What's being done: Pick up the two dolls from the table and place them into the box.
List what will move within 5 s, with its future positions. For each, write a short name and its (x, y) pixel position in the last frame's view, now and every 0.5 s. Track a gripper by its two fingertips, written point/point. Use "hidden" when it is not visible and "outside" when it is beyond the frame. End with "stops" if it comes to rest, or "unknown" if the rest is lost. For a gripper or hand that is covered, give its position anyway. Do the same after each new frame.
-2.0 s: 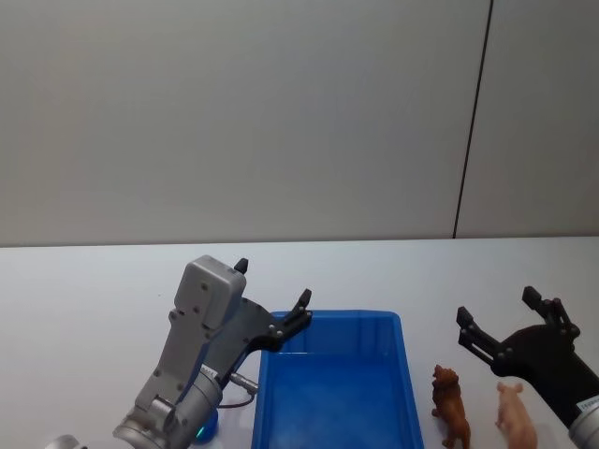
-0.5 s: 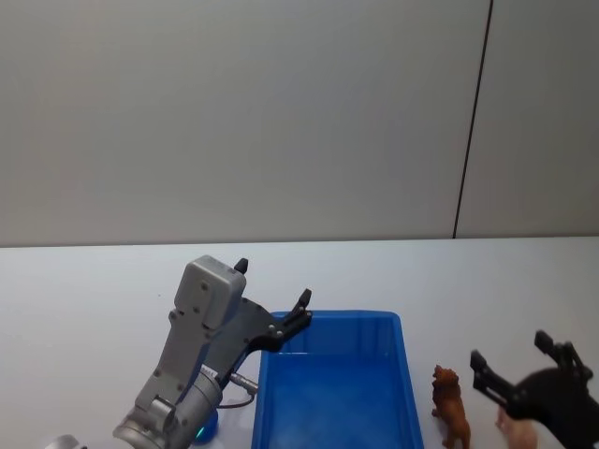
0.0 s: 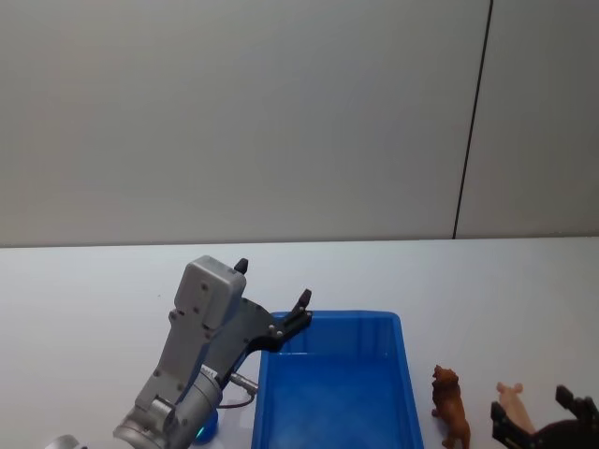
pink toy pig: (516, 418) (516, 418) (516, 418) (501, 387) (487, 356) (461, 330) (401, 331) (382, 369) (363, 407) (356, 422) (356, 422)
right gripper: (495, 404)/(561, 388) (500, 434)/(563, 422) (488, 438)/(538, 427) (477, 405)/(525, 398) (466, 372)/(511, 370) (444, 344)/(486, 346) (391, 339)/(432, 337) (393, 347)/(442, 336) (396, 354)/(453, 335) (422, 367)/(483, 348) (431, 384)/(490, 369)

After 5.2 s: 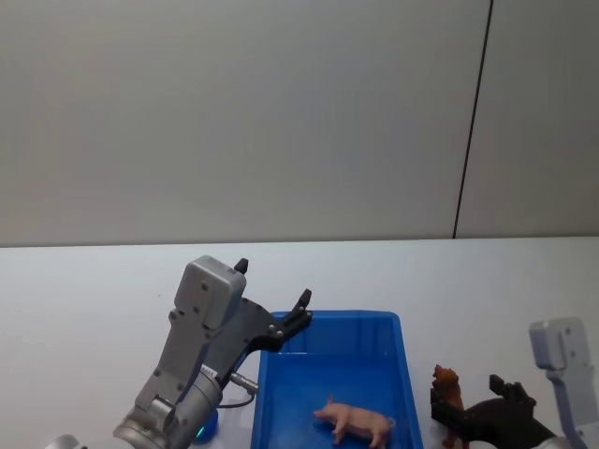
pink toy pig: (356, 422) (356, 422) (356, 422) (356, 422) (356, 422) (363, 437) (367, 442) stops
brown toy lion: (450, 406) (449, 402) (448, 398) (423, 363) (399, 328) (341, 383) (308, 399) stops
left gripper: (244, 260)/(308, 291) (244, 260)/(308, 291) (244, 260)/(308, 291) (244, 260)/(308, 291) (244, 260)/(308, 291) (244, 260)/(308, 291) (244, 260)/(308, 291) (231, 264)/(295, 295) (217, 269)/(282, 299) (203, 301)/(265, 330) (188, 341)/(248, 368)
right gripper: (434, 391)/(493, 378) (428, 381)/(477, 376) (425, 369)/(462, 373) (400, 333)/(438, 336) (374, 297)/(414, 299) (339, 325)/(380, 311) (344, 339)/(398, 315) (375, 343)/(431, 320) (405, 348)/(463, 325) (412, 349)/(471, 327) (414, 350)/(473, 327)

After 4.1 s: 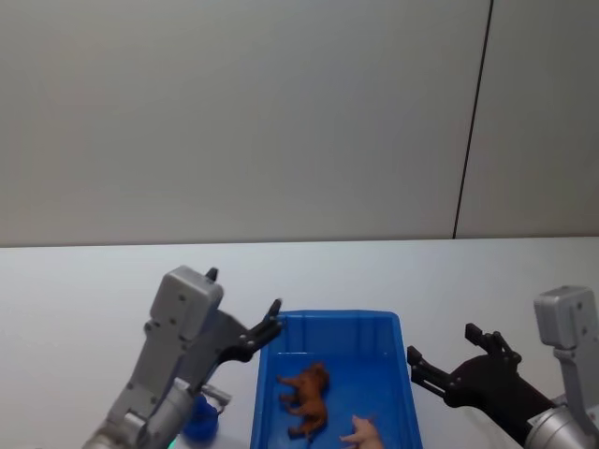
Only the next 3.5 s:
blue round toy: (199, 418) (199, 418) (199, 418) (199, 418) (197, 415) (200, 391) (242, 344) (332, 367)
left gripper: (214, 269)/(279, 300) (200, 309)/(262, 338) (186, 349)/(245, 375) (175, 384)/(230, 407) (178, 393)/(222, 410) (187, 376)/(223, 387) (229, 334)/(264, 343) (295, 296)/(337, 323)

